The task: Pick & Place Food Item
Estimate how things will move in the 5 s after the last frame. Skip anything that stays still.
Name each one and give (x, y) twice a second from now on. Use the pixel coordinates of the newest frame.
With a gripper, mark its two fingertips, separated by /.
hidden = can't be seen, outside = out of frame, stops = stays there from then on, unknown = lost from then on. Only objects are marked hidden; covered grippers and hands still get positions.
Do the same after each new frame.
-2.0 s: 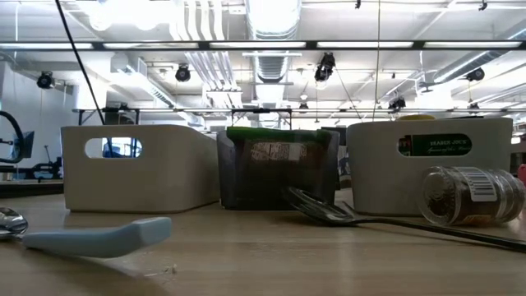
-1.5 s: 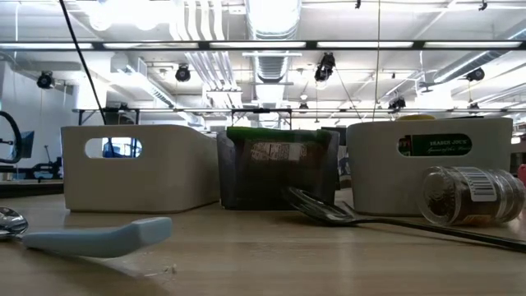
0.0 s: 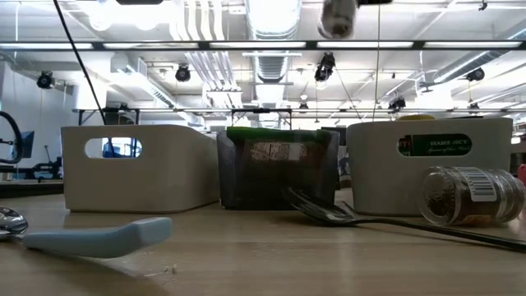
small clear spice jar: (338, 13) (376, 104) (378, 123) hidden hidden hidden hidden hidden hidden hidden hidden
robot's left gripper: outside outside outside outside outside outside outside outside (22, 67)/outside outside outside
robot's right gripper: outside/(344, 14) (375, 96)/(379, 104) (369, 121)/(369, 128) (378, 140)/(375, 145) (384, 157)/(380, 161) (384, 166)/(380, 169) (386, 165)/(380, 170) (372, 135)/(368, 144) (344, 59)/(345, 82) outside/(329, 3) outside

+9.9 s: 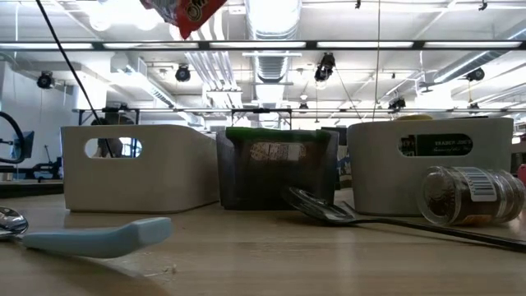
red candy bag: (186, 2) (245, 35) (285, 87) (287, 135) (286, 150) stops
robot's left gripper: outside outside outside outside outside (150, 0)/outside (149, 2)/outside (135, 2)/outside (128, 7)/outside (131, 11)/outside (134, 17)/outside
robot's right gripper: outside (255, 0)/(256, 1) (285, 56)/(285, 56) (278, 110)/(278, 110) (277, 129)/(277, 129) (278, 108)/(278, 116) (246, 9)/(252, 36) (247, 43)/(256, 58) (266, 88)/(282, 98) (295, 136)/(312, 144) (290, 157)/(309, 167)

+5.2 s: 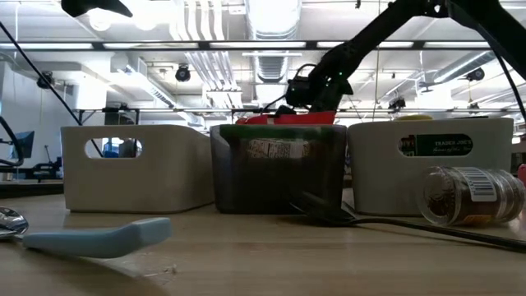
robot's left gripper: (134, 17)/outside (133, 17)/outside (133, 17)/outside (133, 17)/outside (132, 17)/outside (132, 17)/outside (132, 17)/outside (133, 17)/outside (157, 33)/(164, 18) (163, 33)/(173, 17) (163, 34)/(173, 14)
robot's right gripper: (287, 160)/(307, 170) (298, 174)/(319, 183) (282, 178)/(302, 189) (295, 187)/(300, 189) (303, 190)/(303, 190) (314, 170)/(314, 170) (318, 148)/(319, 148) (320, 128)/(320, 128) (322, 115)/(322, 115) (322, 115)/(323, 116) (319, 137)/(339, 147)

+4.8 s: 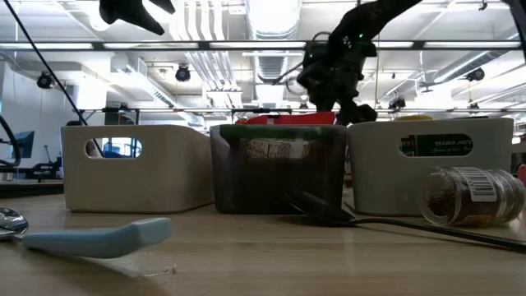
brown and orange snack packet: hidden hidden hidden hidden hidden (288, 35) (278, 6) hidden hidden hidden hidden
robot's left gripper: (163, 33)/(174, 15) (163, 34)/(173, 14) (161, 35)/(170, 16) (160, 36)/(169, 16) (160, 36)/(169, 16) (192, 29)/outside (239, 4)/outside outside outside outside outside
robot's right gripper: (319, 129)/(332, 137) (330, 160)/(357, 167) (322, 173)/(352, 179) (325, 186)/(341, 188) (327, 163)/(329, 164) (281, 33)/(282, 36) outside outside outside outside outside

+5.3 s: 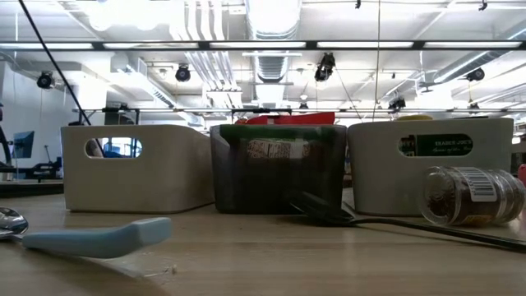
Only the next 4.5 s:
brown and orange snack packet: hidden hidden hidden hidden hidden hidden (353, 80) (361, 110) (361, 127) (358, 137)
robot's left gripper: outside outside outside outside outside (206, 3)/outside (189, 16)/outside stops
robot's right gripper: outside outside outside outside outside (319, 1)/(319, 1) (338, 76)/(338, 76) (352, 107)/(352, 107) (351, 129)/(351, 129) (346, 144)/(346, 144)

